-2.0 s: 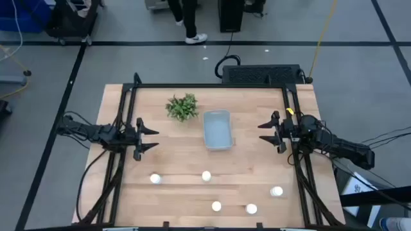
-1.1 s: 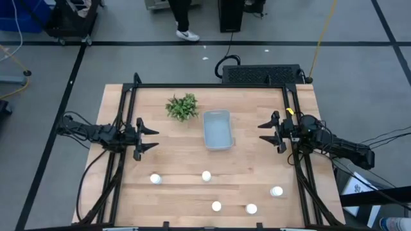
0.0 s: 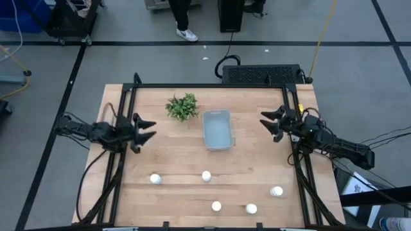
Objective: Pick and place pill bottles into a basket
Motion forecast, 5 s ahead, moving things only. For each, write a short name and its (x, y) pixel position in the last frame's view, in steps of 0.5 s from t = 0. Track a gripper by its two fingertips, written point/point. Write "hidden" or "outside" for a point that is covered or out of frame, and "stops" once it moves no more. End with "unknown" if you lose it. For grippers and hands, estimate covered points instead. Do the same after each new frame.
robot's left gripper: (156, 124)/(156, 132) (124, 97)/(115, 100) (131, 94)/(124, 93) (136, 99)/(130, 98) (142, 99)/(141, 99) (155, 113)/(155, 113) (177, 121)/(177, 121) (180, 124)/(180, 124) stops
robot's right gripper: (259, 121)/(260, 114) (283, 103)/(276, 102) (286, 92)/(280, 92) (278, 97)/(276, 96) (256, 111)/(256, 111) (239, 127)/(239, 127) (255, 161)/(255, 161) (271, 202)/(271, 201) (278, 193)/(278, 192) (276, 194)/(282, 190) (272, 199)/(283, 193)

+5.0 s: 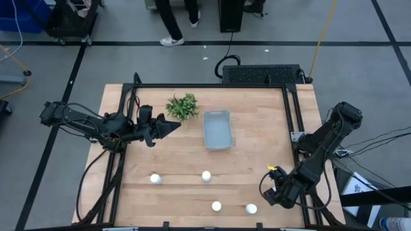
white pill bottle: (276, 191) (276, 191) hidden hidden hidden hidden hidden (242, 145) (230, 121) (225, 118) (224, 119)
robot's right gripper: (272, 199)/(283, 193) (272, 199)/(282, 193) (273, 197)/(283, 191) (273, 196)/(282, 190) (274, 195)/(281, 190) (275, 195)/(280, 191) (263, 184)/(268, 181) (244, 142)/(248, 141) (233, 120)/(237, 118) (228, 118)/(232, 115) (226, 120)/(230, 116)

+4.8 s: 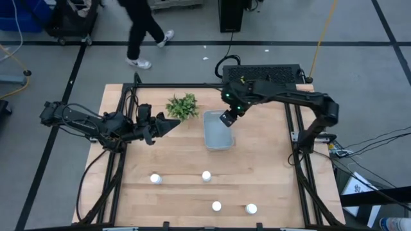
white pill bottle: (224, 119) hidden hidden hidden hidden hidden hidden hidden hidden (227, 133) (227, 133)
robot's left gripper: (181, 122)/(180, 122) (181, 122)/(181, 122) (182, 123)/(182, 123) (182, 123)/(182, 124) (182, 123)/(182, 124) (182, 124)/(182, 124) (182, 125)/(182, 125) (182, 125)/(182, 125) (182, 126)/(182, 127) (184, 141)/(183, 143) (162, 155)/(164, 158)
robot's right gripper: (227, 119)/(231, 115) (224, 122)/(228, 118) (225, 126)/(228, 122) (225, 129)/(227, 125) (225, 131)/(227, 126) (226, 132)/(228, 127) (227, 135)/(230, 130) (227, 135)/(230, 128) (228, 134)/(233, 124) (220, 120)/(227, 113) (220, 121)/(228, 114)

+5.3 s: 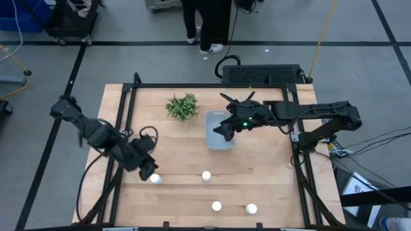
robot's left gripper: (155, 162)/(158, 168) (147, 168)/(156, 181) (149, 169)/(157, 182) (148, 172)/(156, 185) (151, 173)/(159, 186) (152, 173)/(160, 186) (153, 174)/(159, 185) (150, 177)/(155, 184) (154, 180)/(158, 188) (156, 181)/(161, 190) (158, 178)/(163, 189)
robot's right gripper: (214, 130)/(220, 124) (222, 118)/(225, 112) (225, 116)/(227, 110) (226, 117)/(227, 111) (226, 115)/(227, 109) (226, 112)/(227, 106) stops

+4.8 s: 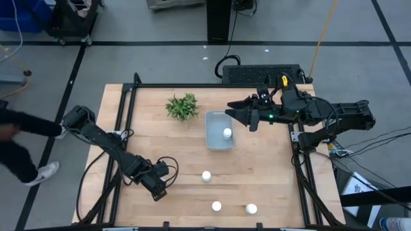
white pill bottle: hidden hidden hidden (173, 174) (191, 147) (204, 121) (211, 116) (212, 119) (215, 120) (219, 123) (222, 126)
robot's left gripper: (157, 179)/(163, 190) (159, 179)/(163, 188) (161, 181)/(164, 188) (170, 169)/(173, 176) (187, 143)/(190, 147) (198, 117)/(201, 120) (207, 110)/(210, 115) (209, 114)/(212, 119) (212, 113)/(214, 119) (213, 117)/(216, 123) (214, 120)/(215, 123)
robot's right gripper: (226, 111)/(228, 105) (226, 109)/(227, 103) (226, 109)/(227, 103) (226, 109)/(227, 103) (227, 108)/(227, 101) (243, 98)/(241, 89) (254, 95)/(251, 85) (251, 102)/(248, 91) (250, 103)/(248, 92) (249, 104)/(247, 93) (248, 107)/(246, 96)

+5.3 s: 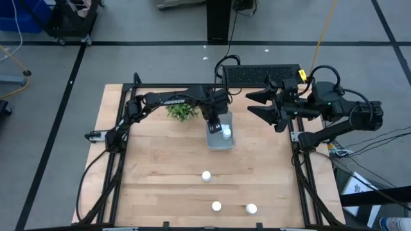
white pill bottle: (223, 128) (223, 129) (223, 129) (224, 130) (225, 132) (226, 131) (225, 129) (224, 122) (223, 115) (222, 116) (222, 120)
robot's left gripper: (215, 122)/(216, 125) (217, 122)/(219, 132) (220, 124)/(222, 131) (220, 127)/(221, 133) (220, 129)/(221, 136) (222, 131)/(223, 138) (221, 128)/(222, 133) (219, 119)/(221, 125) (220, 111)/(221, 118) (218, 118)/(219, 125) (219, 119)/(220, 127)
robot's right gripper: (248, 107)/(246, 96) (247, 109)/(245, 98) (247, 110)/(245, 99) (246, 110)/(245, 99) (246, 110)/(245, 99) (246, 110)/(245, 99) (246, 110)/(245, 99) (246, 111)/(245, 101) (244, 123)/(247, 116) (233, 124)/(235, 121) (232, 121)/(233, 121)

